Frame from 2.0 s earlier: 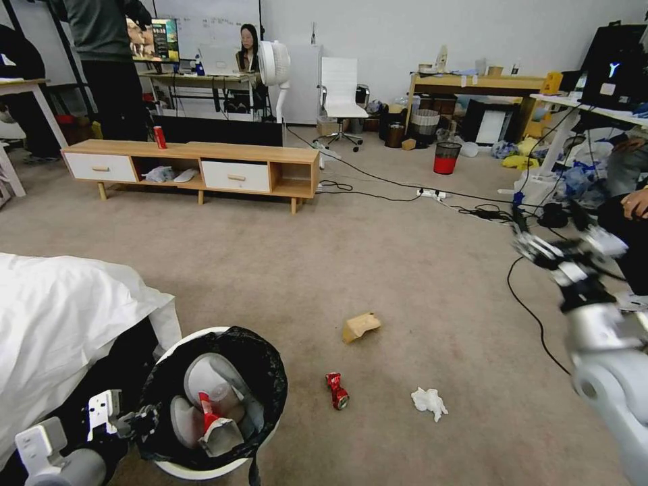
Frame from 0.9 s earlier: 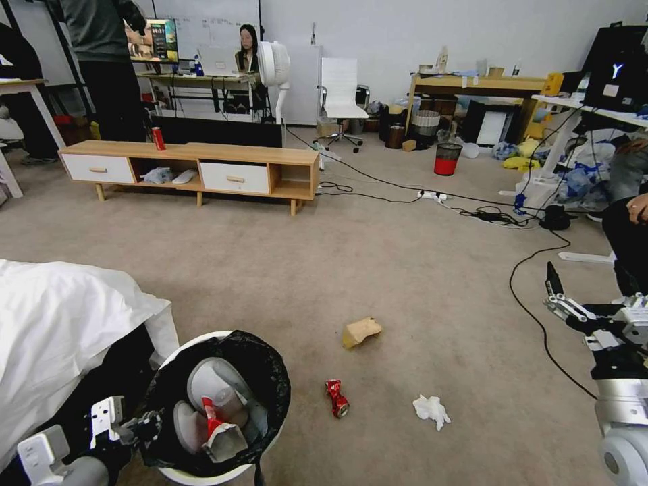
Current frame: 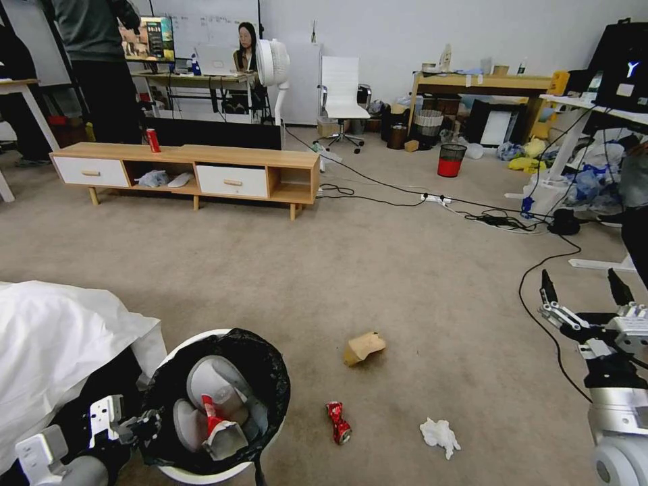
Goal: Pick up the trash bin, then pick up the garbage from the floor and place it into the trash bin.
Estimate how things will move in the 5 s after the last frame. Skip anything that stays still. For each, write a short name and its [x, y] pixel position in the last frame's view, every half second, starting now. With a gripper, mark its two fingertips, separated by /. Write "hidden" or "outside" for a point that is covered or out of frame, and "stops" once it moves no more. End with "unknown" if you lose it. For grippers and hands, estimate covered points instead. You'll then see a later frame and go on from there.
crumpled white tissue: [439, 436] [442, 446] [442, 446] [442, 446] [442, 446] [442, 446] [442, 446] [442, 446] [447, 445] [454, 444] [461, 442]
robot's right gripper: [613, 275]/[547, 275] [584, 297]/[525, 298] [526, 382]/[482, 389] [508, 437]/[475, 455] [498, 434]/[465, 446] [466, 430]/[435, 439] [445, 442]/[415, 451] [451, 444]/[421, 453] [470, 448]/[440, 457] [476, 449]/[464, 453] [471, 447]/[471, 447]

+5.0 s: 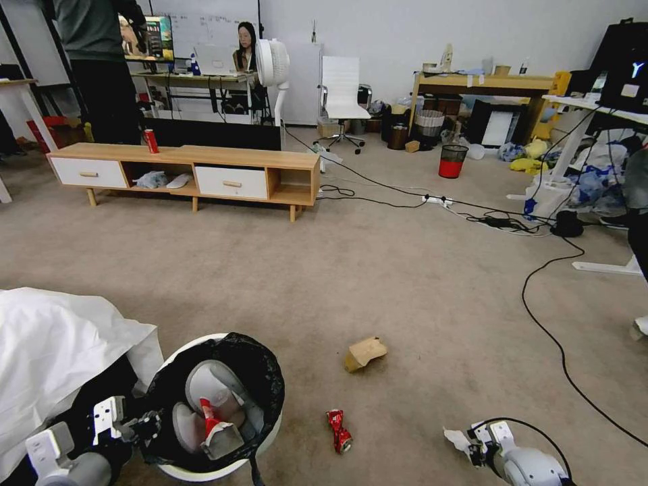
white trash bin with black liner: [213, 408] [215, 408] [219, 407] [226, 403] [233, 400] [234, 396] [232, 393] [231, 390] [229, 391] [226, 393] [223, 396]
crumpled white tissue: [461, 442] [456, 427] [422, 396] [341, 342] [261, 289] [242, 305] [239, 337] [236, 370] [248, 381] [257, 391] [257, 395]
robot's left gripper: [165, 407]/[166, 407] [167, 408]/[167, 408] [174, 406]/[174, 406] [183, 397]/[184, 397] [187, 393]/[188, 392] [186, 387]/[187, 387] [185, 384]/[186, 384] [184, 383]/[184, 383] [181, 384]/[182, 384] [179, 387]/[179, 387] [176, 390]/[177, 389]
robot's right gripper: [471, 447]/[471, 447] [465, 438]/[465, 438] [466, 377]/[466, 377] [376, 280]/[376, 280] [272, 285]/[272, 285] [231, 329]/[231, 329] [239, 352]/[239, 352] [254, 371]/[254, 372] [264, 371]/[258, 378] [278, 350]/[253, 378] [304, 249]/[264, 273]

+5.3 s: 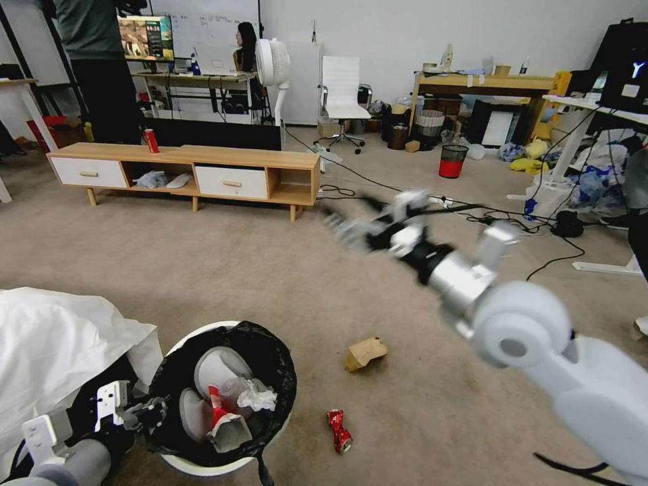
white trash bin with black liner: [221, 399] [207, 400] [193, 401] [183, 401] [189, 398] stops
crumpled white tissue: [257, 396] [243, 396] [230, 397] [220, 396] [225, 394] stops
robot's left gripper: [169, 393]/[169, 393] [151, 399]/[152, 399] [138, 402]/[139, 402] [127, 409]/[127, 409] [136, 401]/[137, 400] [142, 401]/[142, 401] stops
robot's right gripper: [390, 183]/[351, 192] [547, 174]/[495, 181] [577, 228]/[519, 239] [514, 238]/[465, 251] [433, 336]/[395, 351] [404, 409]/[369, 424] [384, 430]/[351, 441] [360, 409]/[328, 419] [342, 424]/[312, 436] [351, 427]/[321, 440] [346, 429]/[321, 440]

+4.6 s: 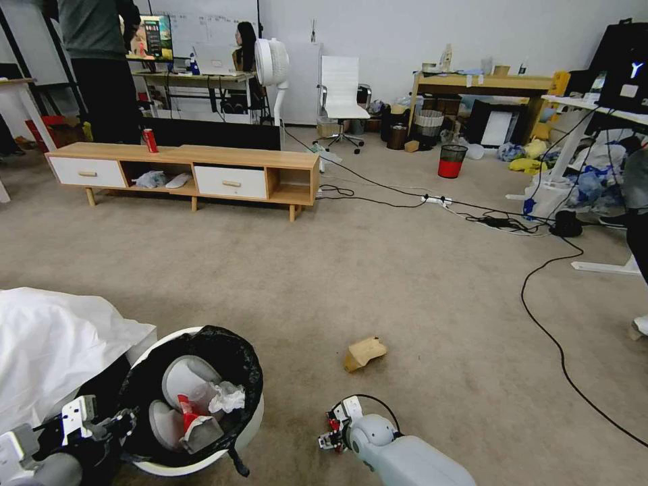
white trash bin with black liner: [191, 401] [191, 401] [192, 401] [195, 403] [205, 402] [214, 399] [216, 394] stops
crumpled white tissue: [227, 398] [227, 398] [228, 399] [230, 400] [241, 399] [251, 396] stops
crushed red soda can: [339, 431] [338, 432] [337, 434] [341, 432] [347, 347] [277, 271] [216, 293] [209, 348] [220, 366] [228, 375] [232, 397]
robot's left gripper: [140, 405]/[141, 405] [140, 405]/[141, 405] [142, 406]/[143, 405] [144, 407]/[145, 406] [159, 403]/[160, 403] [169, 395]/[170, 395] [168, 391]/[169, 391] stops
robot's right gripper: [351, 427]/[321, 440] [344, 429]/[323, 439] [341, 432]/[334, 434] [345, 431]/[339, 433] [354, 332]/[349, 334] [286, 243]/[279, 246] [213, 302]/[205, 308] [218, 345]/[210, 352] [233, 364]/[225, 370] [240, 353]/[219, 372] [248, 340]/[207, 377]

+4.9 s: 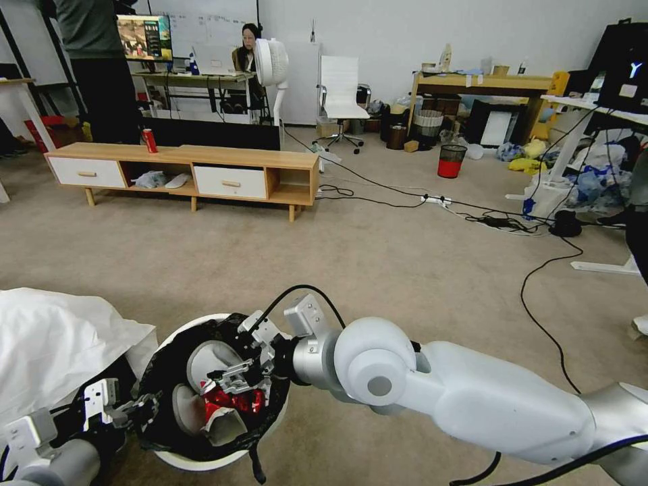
white trash bin with black liner: [214, 392] [209, 396] [204, 401] [199, 405] stops
crushed red soda can: [233, 396] [230, 400] [227, 404] [225, 408] stops
robot's left gripper: [164, 389]/[165, 389] [160, 391]/[161, 391] [155, 395]/[155, 395] [146, 407]/[146, 407] stops
robot's right gripper: [247, 345]/[209, 378] [231, 266]/[179, 294] [339, 132]/[296, 132] [550, 157]/[499, 156] outside/[576, 216] outside/[577, 241] [639, 245]/[565, 244] [634, 247]/[562, 245] [633, 247]/[561, 245] [626, 246]/[556, 246] [504, 292]/[459, 289]

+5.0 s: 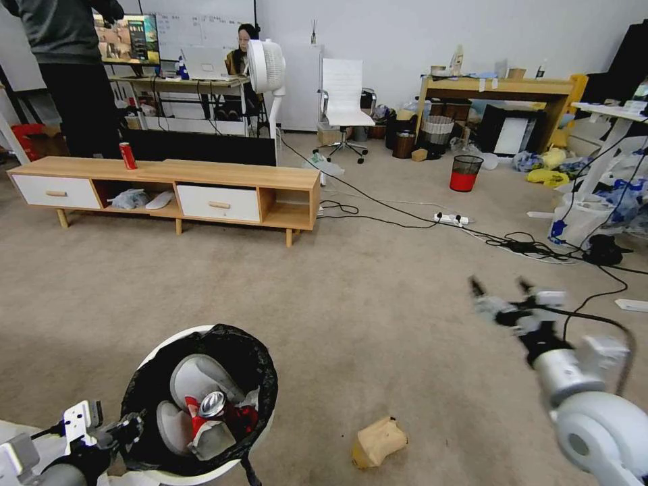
robot's right gripper: [504, 292]/[459, 289] [455, 338]/[415, 341] [445, 388]/[413, 408] [424, 408]/[398, 435] [426, 405]/[404, 436] [416, 373]/[399, 408] [397, 367]/[377, 401] [399, 379]/[376, 410] [416, 399]/[386, 422] [410, 429]/[374, 438] [423, 431]/[386, 435]

